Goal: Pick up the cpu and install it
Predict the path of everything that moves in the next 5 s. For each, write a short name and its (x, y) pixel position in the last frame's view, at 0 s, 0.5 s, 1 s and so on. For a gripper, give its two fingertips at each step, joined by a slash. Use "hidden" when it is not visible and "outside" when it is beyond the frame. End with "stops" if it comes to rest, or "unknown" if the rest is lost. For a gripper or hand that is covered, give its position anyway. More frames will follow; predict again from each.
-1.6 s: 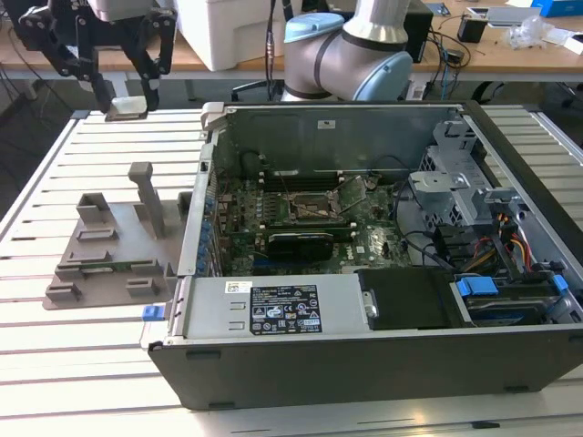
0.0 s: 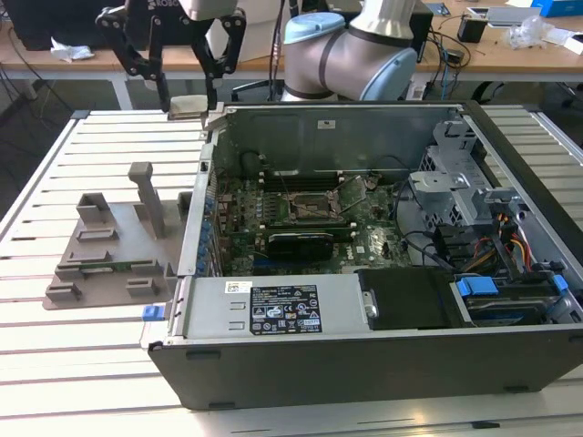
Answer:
silver square CPU: (188, 107) (204, 109) (220, 111) (235, 113) (253, 118) (272, 127) (291, 136) (307, 145) (319, 154) (322, 160) (324, 165)
gripper: (203, 118)/(165, 119) (216, 118)/(178, 119) (231, 118)/(193, 119) (247, 120)/(210, 120) (263, 127)/(226, 128) (284, 136)/(249, 137) (304, 146)/(270, 146) (315, 152)/(282, 153) (326, 159)/(294, 160) (330, 165)/(299, 166) (332, 171)/(301, 172)

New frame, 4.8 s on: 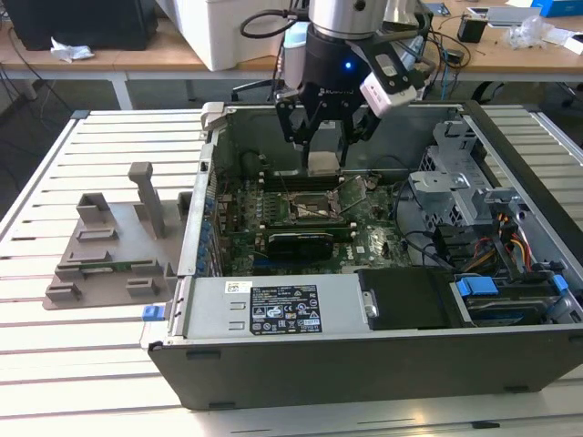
gripper: (331, 169)/(300, 170) (332, 174)/(302, 175) (333, 178)/(303, 179) (334, 175)/(305, 177) (335, 175)/(306, 176) (335, 175)/(307, 176) (335, 175)/(307, 176) (336, 176)/(307, 176) stops

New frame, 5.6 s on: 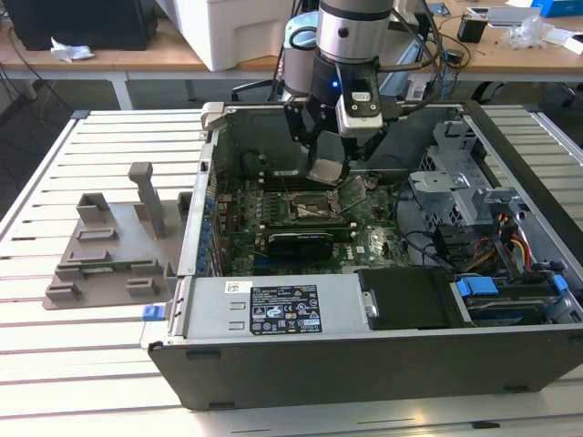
gripper: (336, 181)/(308, 172) (336, 181)/(309, 171) (335, 182)/(310, 170) (335, 183)/(311, 169) (335, 183)/(312, 169) (334, 183)/(313, 168) (334, 184)/(314, 167) (333, 184)/(316, 167) stops

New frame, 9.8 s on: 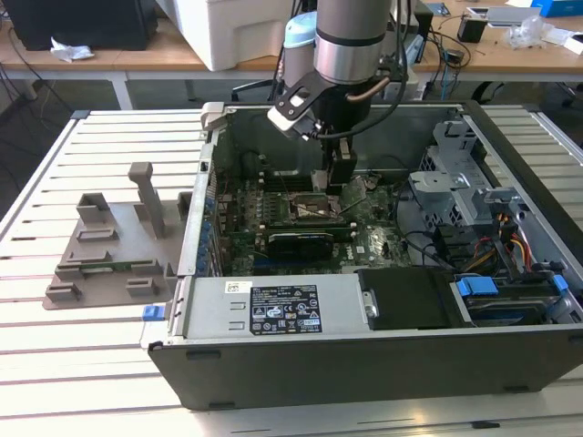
silver square CPU: (325, 180) (325, 182) (325, 183) (323, 184) (317, 183) (311, 183) (310, 184) (310, 185) (310, 187) (310, 189) (310, 193)
gripper: (327, 196)/(324, 176) (327, 198)/(324, 177) (327, 201)/(323, 180) (325, 199)/(321, 179) (316, 197)/(313, 178) (313, 198)/(310, 179) (312, 199)/(310, 180) (312, 201)/(309, 181) (311, 203)/(309, 183) (311, 204)/(309, 185) (308, 207)/(305, 187)

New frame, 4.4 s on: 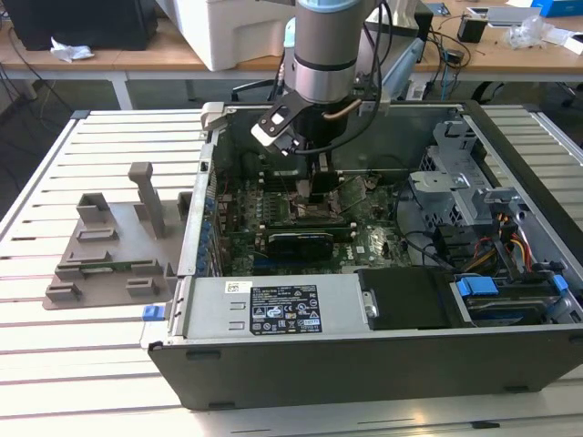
silver square CPU: (310, 188) (310, 192) (310, 196) (311, 200) (311, 203) stops
gripper: (311, 204)/(309, 184) (309, 206)/(306, 187) (310, 208)/(307, 189) (312, 212)/(310, 193) (312, 216)/(309, 197) (312, 218)/(309, 199) (312, 218)/(309, 199) (312, 219)/(309, 198) (308, 212)/(306, 198) (305, 207)/(305, 206) (312, 204)/(312, 204)

